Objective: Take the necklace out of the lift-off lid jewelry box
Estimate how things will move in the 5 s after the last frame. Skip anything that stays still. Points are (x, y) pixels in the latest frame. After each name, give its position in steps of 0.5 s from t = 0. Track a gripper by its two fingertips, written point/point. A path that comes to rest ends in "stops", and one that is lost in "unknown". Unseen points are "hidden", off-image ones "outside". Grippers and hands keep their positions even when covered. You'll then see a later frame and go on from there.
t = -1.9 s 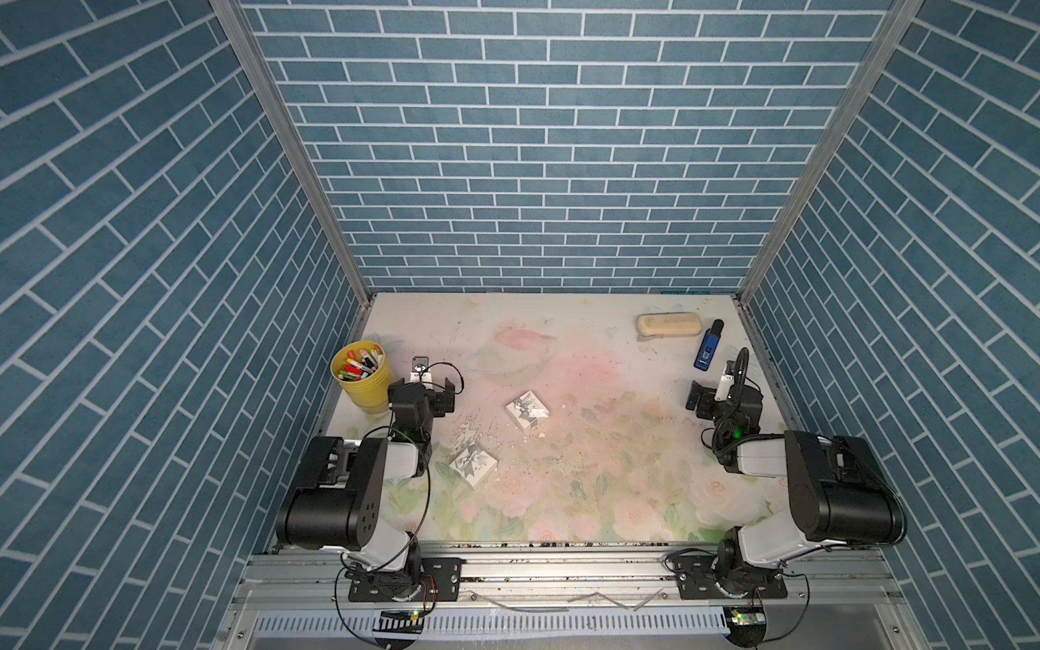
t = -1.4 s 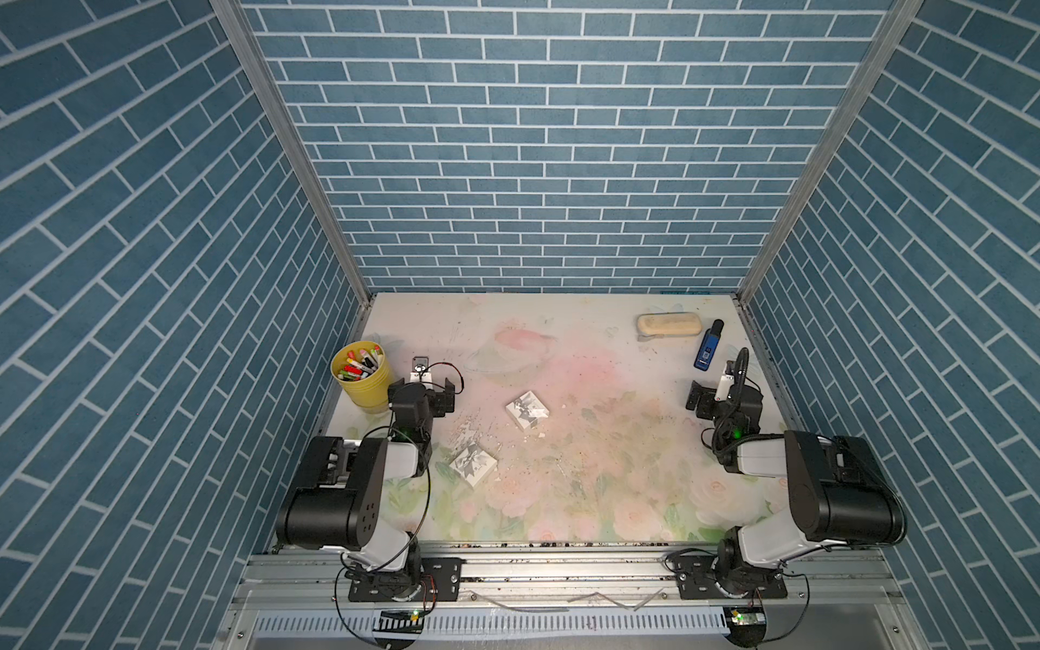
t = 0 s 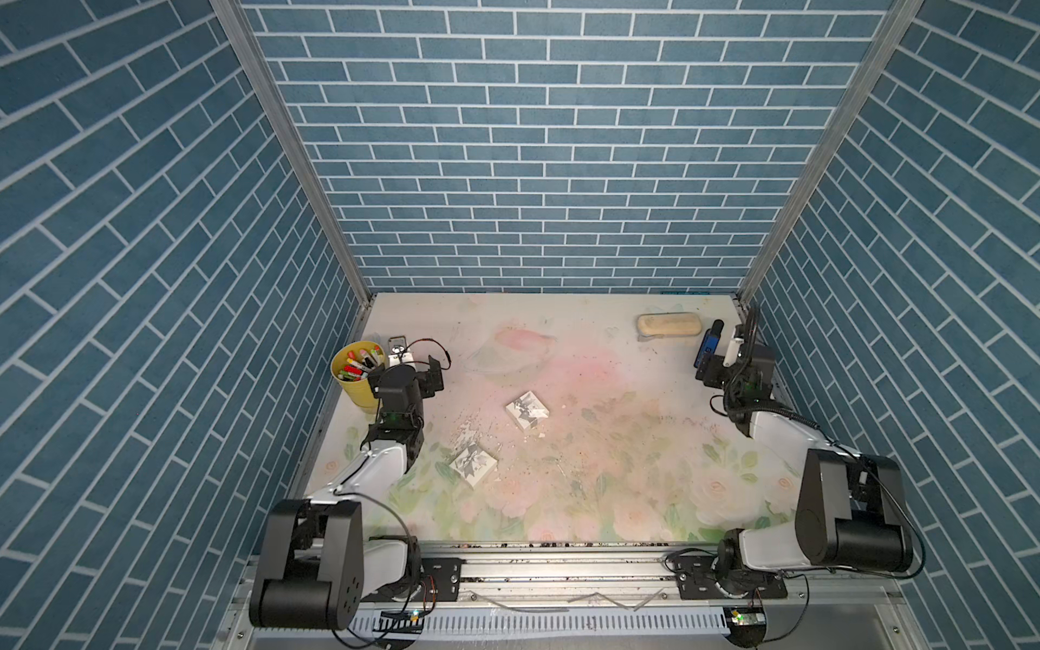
white box lid with silver bow: (526, 408) (526, 408) (526, 408) (526, 408) (526, 408) (528, 407) (543, 402) (572, 393) (593, 385) stops
white jewelry box base: (528, 411) (528, 411) (528, 411) (528, 411) (528, 411) (529, 410) (543, 406) (571, 396) (590, 388) stops
robot's left gripper: (386, 365)/(429, 358) (409, 385)/(450, 375) (453, 413)/(493, 412) (461, 416)/(496, 416) (457, 420)/(492, 421) (453, 418)/(493, 420) (456, 416)/(495, 419) (504, 395)/(537, 421) (551, 388)/(573, 423) (562, 384)/(583, 416) (567, 379)/(585, 407)
robot's right gripper: (702, 356)/(736, 362) (631, 352)/(662, 348) (541, 410)/(571, 390) (515, 411)/(545, 388) (512, 421)/(541, 399) (516, 421)/(543, 401) (532, 418)/(555, 402) (568, 401)/(593, 393) (584, 389)/(608, 386) stops

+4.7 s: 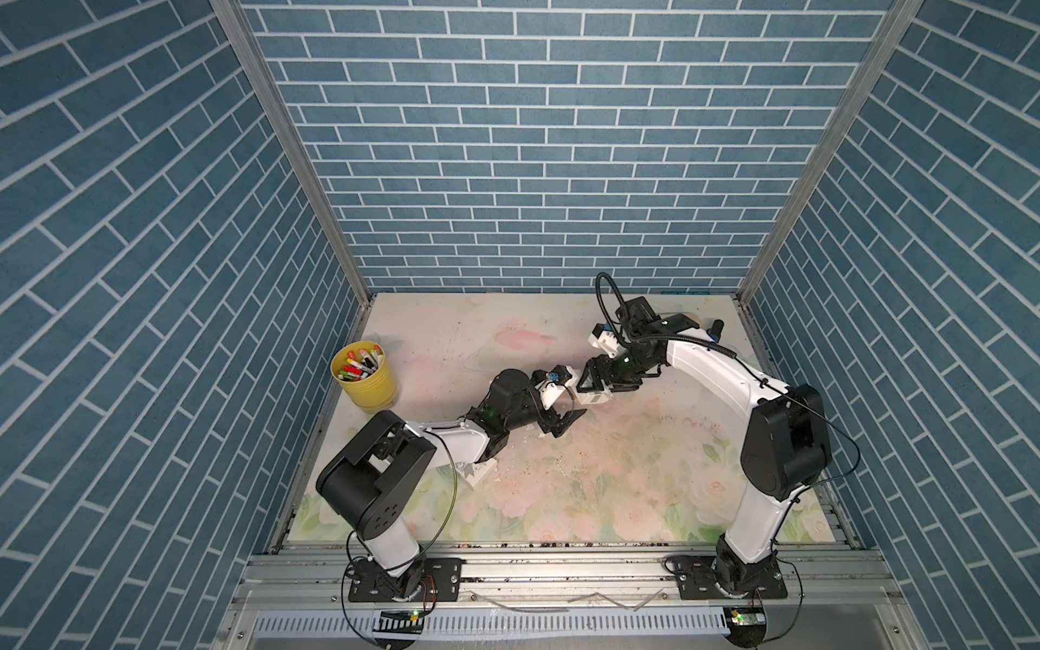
white box lid with silver bow: (593, 385) (593, 385) (593, 384) (592, 382) (593, 382) (598, 378) (615, 373) (652, 386) (665, 391) stops
robot's right gripper: (579, 389)/(602, 390) (579, 390)/(601, 391) (578, 390)/(600, 391) (578, 389)/(601, 390) (580, 386)/(601, 388) (584, 382)/(606, 384) (606, 374)/(631, 376) (649, 385)/(676, 388) (652, 386)/(683, 388) (617, 369)/(633, 370) (598, 378)/(609, 380)

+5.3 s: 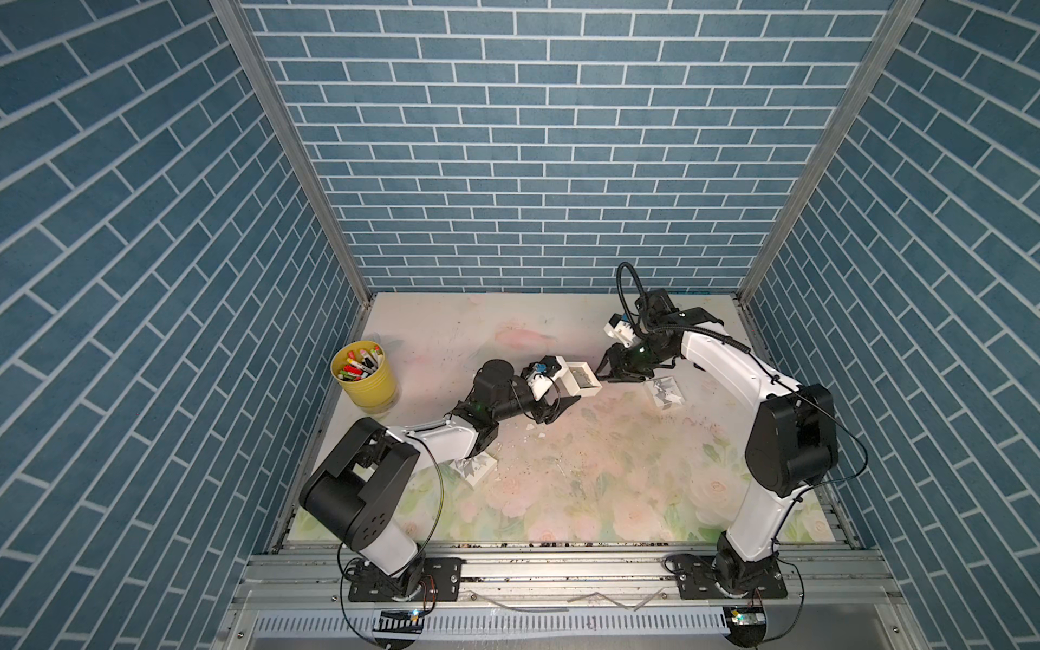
white jewelry box base: (579, 380) (579, 380) (579, 380) (579, 382) (579, 382) (588, 391) (598, 400) (605, 406) stops
gray foam insert: (580, 377) (580, 379) (580, 379) (580, 380) (580, 380) (589, 389) (598, 398) (605, 405) stops
thin silver necklace: (580, 377) (580, 379) (580, 379) (580, 380) (580, 380) (589, 389) (598, 398) (605, 405) stops
robot's left gripper: (565, 372)/(579, 397) (564, 373)/(579, 398) (564, 373)/(578, 398) (564, 374)/(578, 399) (564, 375)/(578, 400) (554, 371)/(576, 405) (534, 382)/(565, 397) (535, 394)/(562, 399) (561, 397)/(578, 398) stops
robot's right gripper: (594, 378)/(607, 380) (602, 374)/(617, 375) (593, 370)/(607, 372) (589, 377)/(596, 378) (590, 379)/(591, 379) (599, 379)/(600, 379) (619, 398)/(619, 398) (616, 401)/(627, 400) (605, 402)/(616, 401) (601, 412)/(616, 409) (607, 413)/(611, 412)

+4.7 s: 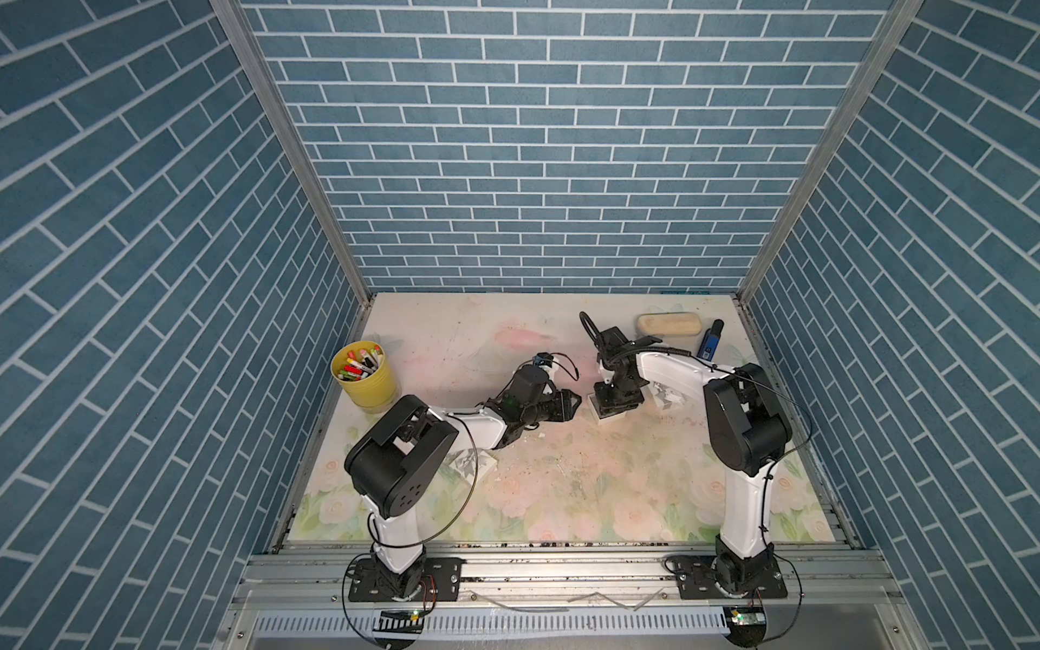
gray foam insert: (606, 405) (606, 405) (606, 401) (606, 396) (605, 372) (603, 364) (603, 363) (602, 361) (598, 353) (593, 346) (591, 342)
thin silver necklace: (605, 405) (605, 405) (604, 401) (603, 397) (602, 375) (600, 367) (600, 367) (599, 367) (594, 363) (590, 360) (586, 361)
robot's left gripper: (564, 399)/(581, 399) (568, 400)/(583, 400) (574, 399)/(586, 398) (569, 385)/(584, 386) (572, 370)/(587, 374) (586, 369)/(598, 373) (593, 361)/(600, 363) (592, 363)/(600, 366) (596, 364)/(598, 364) (593, 355)/(594, 356) (581, 351)/(583, 352)
robot's right gripper: (602, 413)/(615, 411) (608, 413)/(609, 413) (608, 407)/(609, 407) (609, 398)/(610, 398) (610, 373)/(611, 373) (605, 370)/(606, 370) (603, 369)/(604, 369) (603, 366)/(604, 366) (602, 368)/(608, 368) (605, 363)/(616, 362) (597, 368)/(609, 366)

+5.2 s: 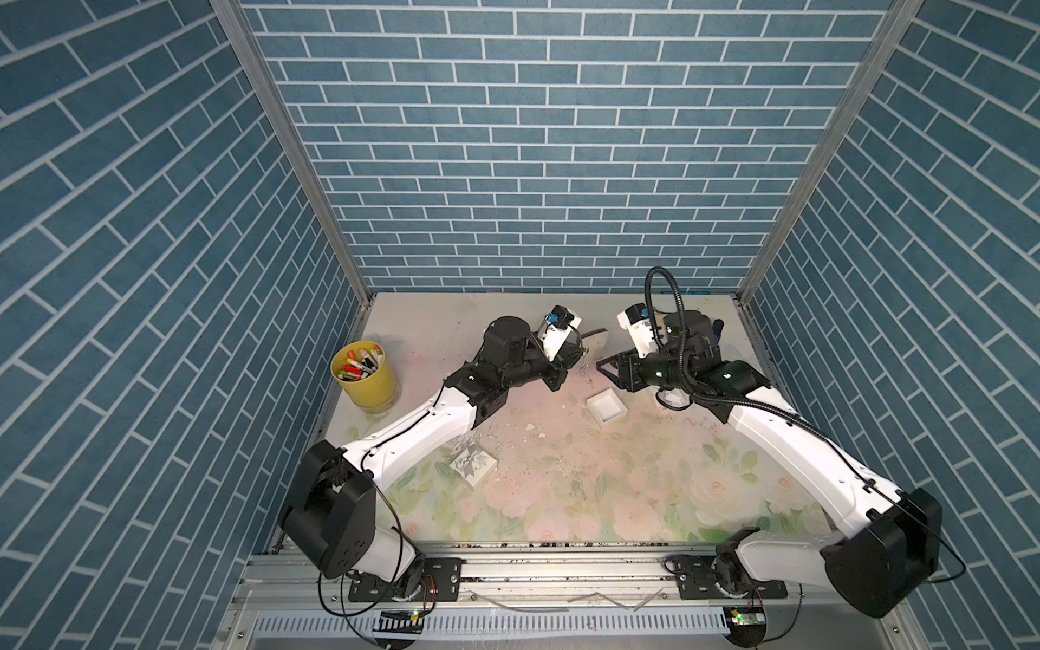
gray foam insert: (591, 341) (590, 346) (587, 374) (582, 376) (579, 373) (579, 355) (581, 345) (584, 341) stops
thin silver necklace: (585, 362) (574, 370) (569, 393) (570, 393) (571, 389) (574, 366) (577, 355) (581, 351) stops
robot's left gripper: (582, 349)/(584, 350) (577, 352)/(578, 354) (574, 377)/(575, 380) (571, 383)/(572, 386) (566, 370)/(571, 388) (530, 343)/(546, 364) (558, 352)/(577, 372) (564, 339)/(581, 355) (566, 345)/(572, 351) (563, 347)/(572, 356) (570, 352)/(587, 374)
robot's right gripper: (599, 365)/(612, 360) (615, 353)/(627, 345) (597, 368)/(605, 356) (586, 383)/(588, 378) (583, 384)/(583, 383) (586, 364)/(586, 363) (590, 343)/(591, 343) (591, 341)/(592, 341) (594, 342)/(594, 341) stops

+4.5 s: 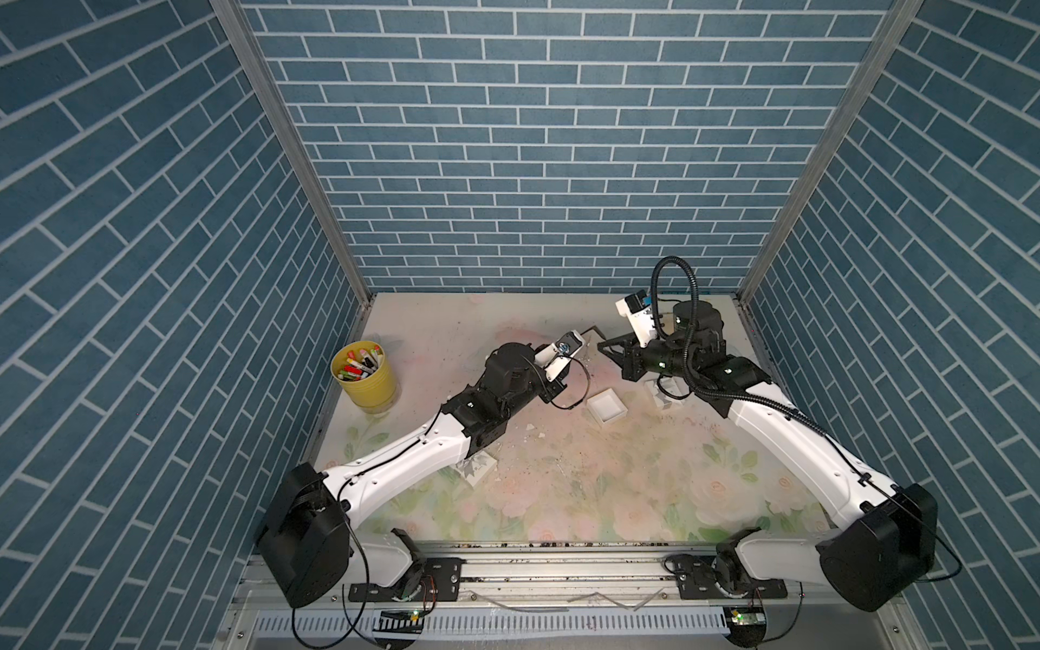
gray foam insert: (591, 343) (592, 342) (593, 340) (593, 342) (592, 348) (591, 361) (591, 377) (601, 390) (611, 392) stops
thin silver necklace: (587, 351) (587, 350) (588, 348) (588, 349) (582, 351) (570, 352) (557, 356) (550, 354) (499, 360) (488, 367) (491, 370)
robot's left gripper: (563, 347)/(572, 356) (570, 352)/(587, 374) (578, 343)/(586, 353) (576, 346)/(578, 348) (566, 339)/(568, 341) (547, 313)/(548, 314) (527, 315)/(528, 316) (540, 309)/(541, 310) (490, 355)/(491, 355) (455, 370)/(472, 370) (480, 361)/(503, 363)
robot's right gripper: (599, 346)/(600, 346) (599, 343)/(600, 343) (599, 343)/(600, 343) (600, 343)/(601, 343) (603, 349)/(603, 349) (600, 365)/(600, 364) (600, 378)/(601, 378) (608, 390)/(608, 390) (616, 394)/(617, 394) stops

